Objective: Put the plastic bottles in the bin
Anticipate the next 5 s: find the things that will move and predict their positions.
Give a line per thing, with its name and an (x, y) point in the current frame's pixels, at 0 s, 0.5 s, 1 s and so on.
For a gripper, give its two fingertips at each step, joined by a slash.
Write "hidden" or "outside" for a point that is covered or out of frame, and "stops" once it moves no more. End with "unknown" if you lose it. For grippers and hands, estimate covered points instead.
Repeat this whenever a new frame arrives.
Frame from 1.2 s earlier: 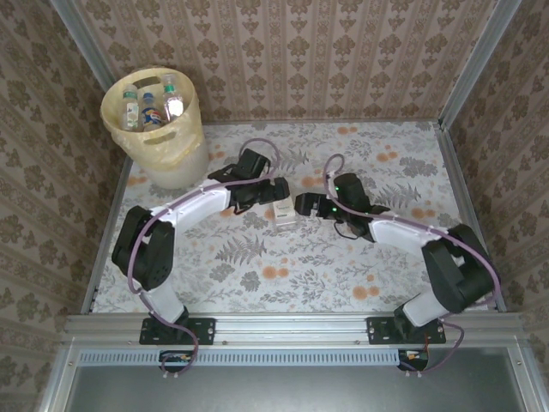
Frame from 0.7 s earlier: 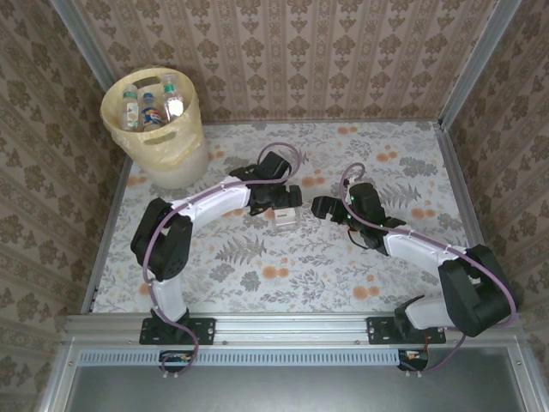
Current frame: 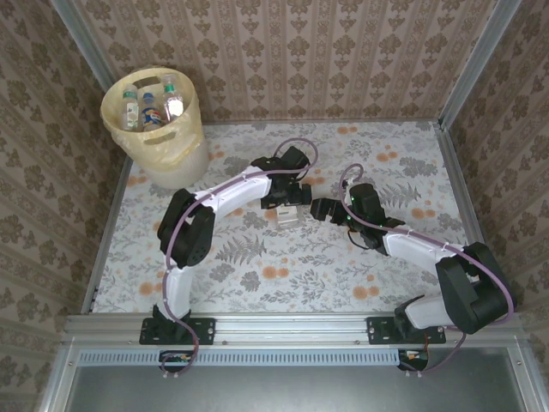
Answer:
clear square plastic bottle: (286, 207) (284, 208) (284, 208) (248, 160) (213, 112) (178, 64) (136, 52) (148, 102) (152, 98) stops
robot's left gripper: (274, 204)/(303, 201) (268, 197)/(298, 195) (270, 211)/(298, 211) (268, 212)/(291, 211) (241, 172)/(265, 169) (170, 88)/(200, 83) (123, 67)/(153, 61) (122, 96)/(155, 86) (127, 86)/(159, 74) (116, 140)/(148, 123) (126, 206)/(155, 189)
robot's right gripper: (314, 205)/(338, 208) (319, 202)/(344, 206) (321, 202)/(346, 206) (322, 201)/(346, 204) (319, 195)/(344, 195) (319, 190)/(344, 190) (319, 190)/(344, 190) (322, 187)/(348, 187) (330, 186)/(357, 188) (374, 185)/(404, 193) (386, 195)/(416, 203)

